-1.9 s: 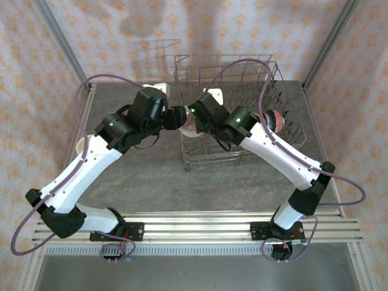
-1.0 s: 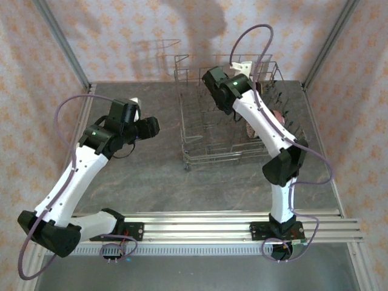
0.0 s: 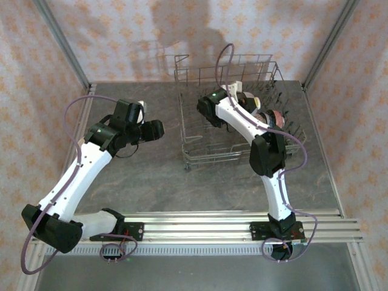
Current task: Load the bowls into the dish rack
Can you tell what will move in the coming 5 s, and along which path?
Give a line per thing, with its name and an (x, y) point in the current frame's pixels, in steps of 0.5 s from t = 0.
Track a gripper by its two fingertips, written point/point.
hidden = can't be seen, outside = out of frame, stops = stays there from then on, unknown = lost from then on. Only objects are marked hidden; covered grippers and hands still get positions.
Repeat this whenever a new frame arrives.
pink striped bowl: (250, 104) (251, 108) (251, 112) (250, 113) (250, 113) (250, 113) (251, 112) (253, 108) (253, 110) (251, 112) (248, 113)
robot's left gripper: (146, 132)/(160, 129) (147, 135)/(161, 132) (146, 135)/(160, 132) (148, 136)/(161, 133) (148, 135)/(162, 133) (149, 134)/(163, 131) (149, 132)/(162, 129) (151, 131)/(163, 129) (152, 132)/(165, 130) stops
robot's right gripper: (256, 102)/(257, 101) (257, 109)/(257, 109) (257, 110)/(257, 109) (256, 111)/(256, 110) (254, 111)/(255, 110) (255, 110)/(256, 110) (256, 109)/(256, 109) (258, 103)/(259, 102) (258, 107)/(258, 107) (256, 109)/(257, 108) (250, 109)/(250, 109)

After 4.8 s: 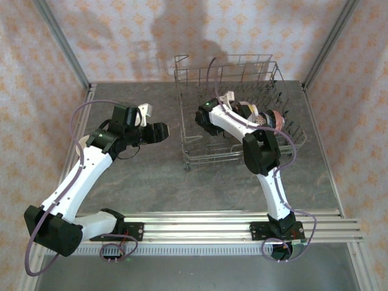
pink striped bowl: (248, 113) (247, 114) (246, 115) (245, 116) (243, 116) (242, 116) (241, 116) (242, 114) (244, 110) (241, 113) (238, 117)
robot's right gripper: (251, 109)/(252, 109) (250, 111)/(250, 111) (249, 113)/(250, 113) (246, 114)/(247, 114) (245, 116)/(245, 115) (244, 115)/(244, 115) (242, 115)/(243, 115) (246, 113)/(247, 112) (248, 106)/(249, 106) (244, 95)/(245, 95) (238, 109)/(239, 109)

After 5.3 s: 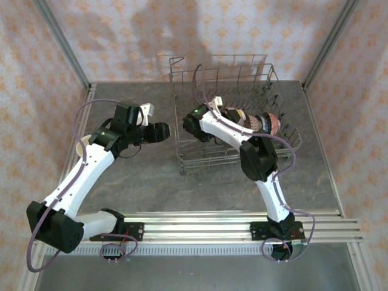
robot's left gripper: (156, 133)/(168, 131) (156, 133)/(168, 131) (158, 134)/(170, 132) (159, 133)/(171, 131) (159, 133)/(171, 131) (160, 134)/(172, 132) (162, 126)/(174, 124) (166, 112)/(179, 110) (172, 104)/(179, 102) (175, 104)/(176, 103) (172, 110)/(173, 109)
robot's right gripper: (240, 114)/(241, 113) (245, 115)/(246, 115) (249, 116)/(250, 115) (249, 118)/(249, 117) (245, 122)/(246, 121) (246, 120)/(246, 120) (246, 119)/(247, 119) (245, 119)/(246, 119) (244, 119)/(245, 118) stops

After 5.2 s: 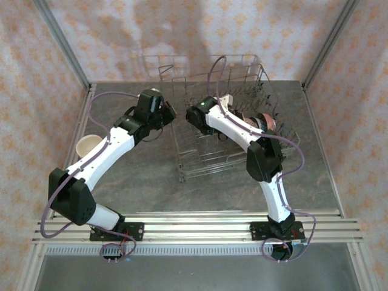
pink striped bowl: (235, 122) (235, 122) (234, 122) (234, 122) (232, 124) (231, 130) (230, 134) stops
robot's left gripper: (172, 112)/(173, 112) (170, 115)/(177, 111) (170, 115)/(179, 111) (170, 115)/(179, 110) (170, 115)/(179, 111) (169, 115)/(179, 111) (169, 115)/(179, 111) (168, 115)/(178, 111) (168, 110)/(178, 106) (167, 108)/(178, 104) (160, 106)/(171, 103)
robot's right gripper: (243, 119)/(243, 119) (245, 120)/(246, 119) (242, 120)/(242, 120) (240, 121)/(240, 121) (237, 123)/(238, 123) (236, 133)/(237, 132) (236, 133)/(236, 133) (235, 134)/(241, 131) (233, 133)/(242, 129) (230, 134)/(241, 128) (225, 130)/(238, 124)

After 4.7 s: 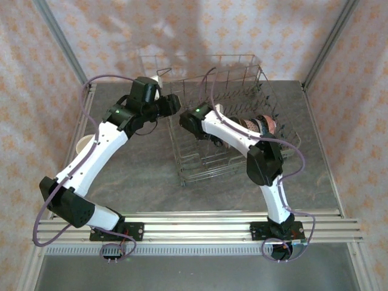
cream bowl: (89, 147) (89, 147) (90, 147) (91, 147) (92, 147) (92, 147) (92, 147) (93, 146) (98, 145) (114, 142) (122, 140)
orange bowl with white interior: hidden (93, 150) (93, 150) (93, 150) (93, 150) (93, 150) (93, 150) (95, 149) (99, 149) (115, 146) (123, 143)
robot's left gripper: (165, 106)/(176, 102) (152, 107)/(164, 103) (103, 122)/(117, 114) (88, 151)/(100, 138) (83, 164)/(94, 149) (78, 167)/(87, 151) (81, 164)/(86, 154) (88, 160)/(92, 155) (92, 160)/(96, 156) (105, 156)/(109, 153) (113, 152)/(118, 149)
robot's right gripper: (228, 132)/(239, 127) (223, 129)/(236, 123) (247, 111)/(264, 108) (249, 112)/(265, 109) (247, 111)/(263, 108) (259, 111)/(275, 108) (257, 110)/(274, 107) (255, 113)/(271, 110) (254, 113)/(270, 110) stops

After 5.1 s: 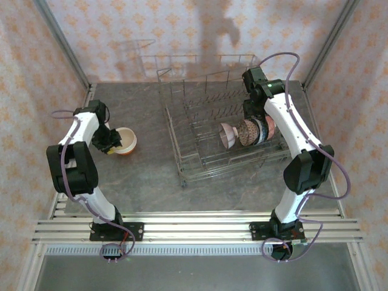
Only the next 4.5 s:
cream bowl: (123, 139) (125, 138) (130, 137) (133, 136) (135, 130) (135, 117) (144, 92) (168, 80) (190, 79) (202, 77)
orange bowl with white interior: (124, 142) (125, 141) (130, 140) (133, 139) stops
robot's left gripper: (114, 151)/(118, 149) (114, 149)/(118, 147) (118, 143)/(119, 143) (121, 140)/(121, 140) (123, 135)/(123, 135) (122, 123)/(122, 123) (128, 98)/(128, 98) (154, 83)/(154, 83) (179, 86)/(179, 86) (189, 82)/(189, 81)
robot's right gripper: (252, 114)/(268, 111) (251, 114)/(266, 111) (249, 115)/(265, 112) (249, 115)/(264, 113) (243, 113)/(259, 112) (220, 101)/(235, 100) (204, 98)/(222, 97) (200, 94)/(222, 91) (204, 88)/(222, 86) (205, 83)/(221, 86)

